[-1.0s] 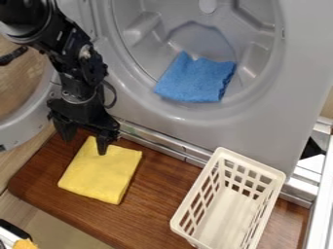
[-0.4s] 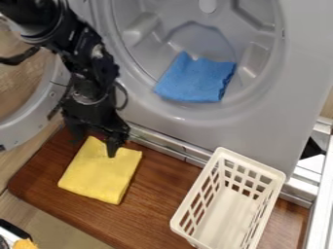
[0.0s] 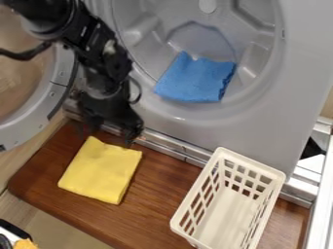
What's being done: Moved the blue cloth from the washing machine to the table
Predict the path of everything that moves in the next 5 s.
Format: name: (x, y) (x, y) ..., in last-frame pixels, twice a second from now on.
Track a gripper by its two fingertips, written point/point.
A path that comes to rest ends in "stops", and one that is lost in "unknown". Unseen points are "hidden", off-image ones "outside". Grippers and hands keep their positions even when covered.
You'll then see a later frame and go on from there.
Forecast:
blue cloth: (195, 80) (195, 80) (195, 80) (201, 79) (201, 75) (201, 76) (200, 91) (196, 109) (180, 136) (158, 164) (158, 174)
black robot gripper: (93, 132)/(127, 146) (122, 112)/(153, 126) (150, 92)/(180, 106) (162, 90)/(184, 102) (164, 92)/(173, 97) (165, 96)/(172, 99) (166, 110)/(174, 113) (163, 125)/(171, 129) (143, 148)/(149, 152) (127, 169)/(135, 174) (124, 173)/(139, 183)

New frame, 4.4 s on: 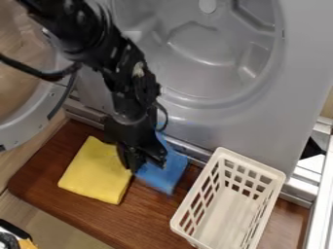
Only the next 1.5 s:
blue cloth: (158, 162) (158, 172) (158, 182) (158, 192)
black robot gripper: (127, 168)/(134, 173) (125, 172)/(138, 181) (122, 176)/(142, 190) (120, 180)/(146, 198)

